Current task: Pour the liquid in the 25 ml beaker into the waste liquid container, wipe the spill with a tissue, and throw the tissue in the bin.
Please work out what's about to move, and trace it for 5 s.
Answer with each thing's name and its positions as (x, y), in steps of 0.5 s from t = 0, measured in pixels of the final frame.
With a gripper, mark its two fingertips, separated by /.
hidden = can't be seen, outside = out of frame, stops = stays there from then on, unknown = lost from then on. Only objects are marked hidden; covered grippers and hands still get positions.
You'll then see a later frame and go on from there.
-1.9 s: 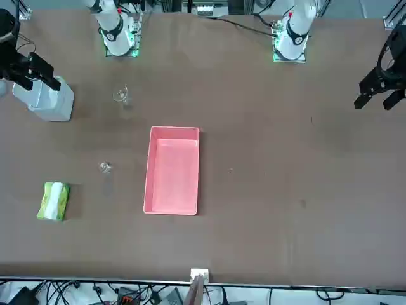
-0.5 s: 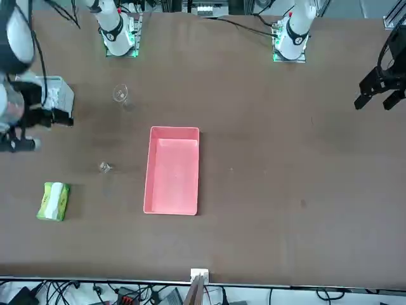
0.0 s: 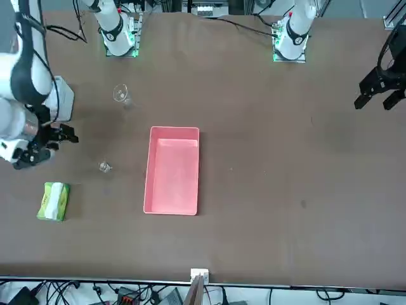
left gripper: (77, 140)/(56, 147) (88, 144)/(70, 158) (85, 144)/(72, 163) (86, 142)/(76, 163) (88, 140)/(80, 162) (90, 140)/(84, 161) (92, 147)/(87, 168) (95, 152)/(90, 173) (99, 154)/(94, 174) (101, 155)/(97, 176) (103, 157)/(98, 177)

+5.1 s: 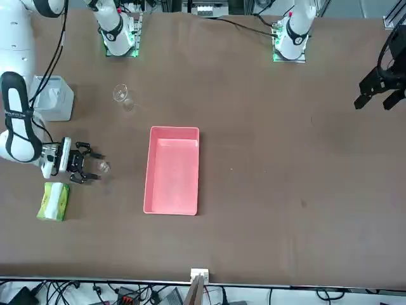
small clear glass beaker: (105, 167) (105, 167) (105, 167) (105, 167) (105, 167) (105, 168) (105, 168) (105, 170) (107, 173) (110, 177) (114, 178)
left gripper: (103, 157)/(99, 177) (106, 158)/(103, 179) (107, 158)/(104, 179) (108, 159)/(105, 179) (108, 159)/(106, 180) (110, 161)/(107, 180) (112, 163)/(110, 178) (113, 165)/(111, 178) (116, 169)/(114, 182) (119, 172)/(117, 186) (122, 173)/(120, 187)

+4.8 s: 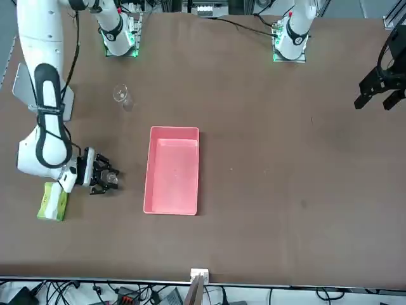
small clear glass beaker: (112, 178) (116, 179) (121, 179) (125, 178) (123, 180) hidden hidden hidden hidden hidden hidden
left gripper: (119, 172)/(117, 187) (124, 173)/(122, 188) (128, 173)/(127, 188) (131, 173)/(129, 188) (128, 175)/(126, 190) (125, 173)/(122, 189) (123, 171)/(120, 187) (122, 170)/(119, 185) (123, 169)/(120, 184) (127, 168)/(124, 184) (129, 168)/(128, 183)

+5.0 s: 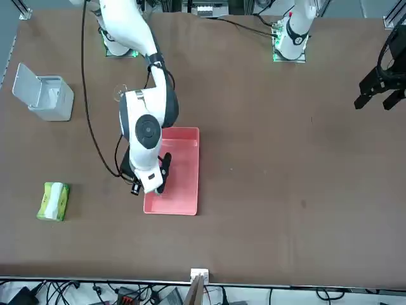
small clear glass beaker: hidden hidden hidden (141, 175) (144, 175) (147, 175) (149, 175) (149, 175) (149, 175) (150, 175) (146, 175)
left gripper: (129, 168)/(128, 183) (132, 168)/(132, 184) (135, 167)/(137, 186) (138, 167)/(141, 187) (143, 167)/(144, 187) (147, 167)/(147, 186) (150, 167)/(148, 186) (151, 168)/(148, 187) (151, 168)/(148, 187) (151, 168)/(149, 187) (146, 167)/(147, 187)

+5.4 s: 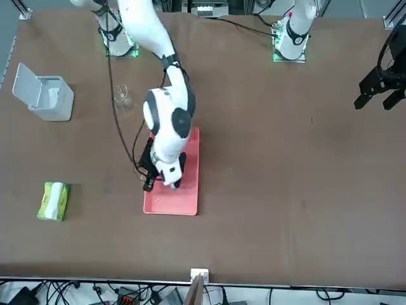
small clear glass beaker: (143, 176) hidden hidden hidden hidden (112, 183) (112, 184) (120, 182) (110, 182) stops
left gripper: (140, 167)/(145, 188) (129, 165)/(132, 182) (117, 165)/(115, 181) (113, 168)/(110, 183) (116, 173)/(112, 189) (121, 176)/(117, 193) (121, 177)/(118, 193) (128, 175)/(126, 191) (117, 175)/(116, 190) stops

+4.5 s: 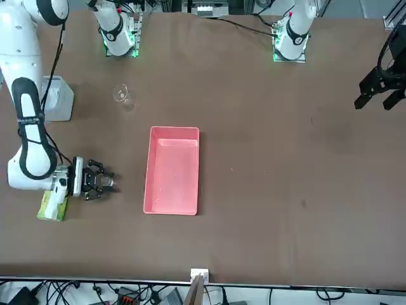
left gripper: (114, 175)/(113, 189) (116, 174)/(114, 189) (117, 174)/(115, 190) (115, 172)/(114, 191) (109, 172)/(107, 194) (99, 172)/(96, 194) (81, 169)/(77, 193) (70, 172)/(64, 196) (66, 181)/(56, 202) (63, 188)/(49, 206) (66, 194)/(48, 203)

